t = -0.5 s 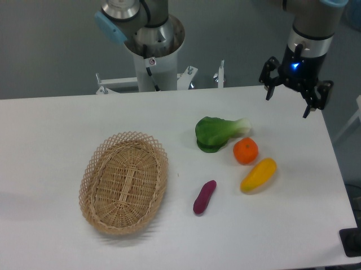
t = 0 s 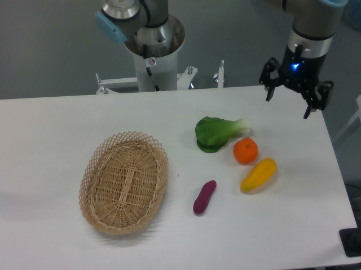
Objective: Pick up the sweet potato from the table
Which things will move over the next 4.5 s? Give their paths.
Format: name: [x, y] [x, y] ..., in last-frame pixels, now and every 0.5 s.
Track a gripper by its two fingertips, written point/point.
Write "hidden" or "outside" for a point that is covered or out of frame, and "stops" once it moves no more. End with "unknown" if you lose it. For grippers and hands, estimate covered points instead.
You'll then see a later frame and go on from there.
purple sweet potato: [205, 197] [205, 197] [205, 197] [205, 197] [205, 197] [205, 197] [203, 197] [202, 197] [214, 194] [239, 172]
gripper: [305, 115]/[271, 99] [299, 123]/[264, 109] [270, 154]/[235, 142] [233, 190]/[202, 178] [219, 198]/[192, 185] [215, 200]/[188, 188] [212, 201]/[191, 192] [208, 201]/[196, 196] [219, 200]/[208, 195] [248, 174]/[236, 168]

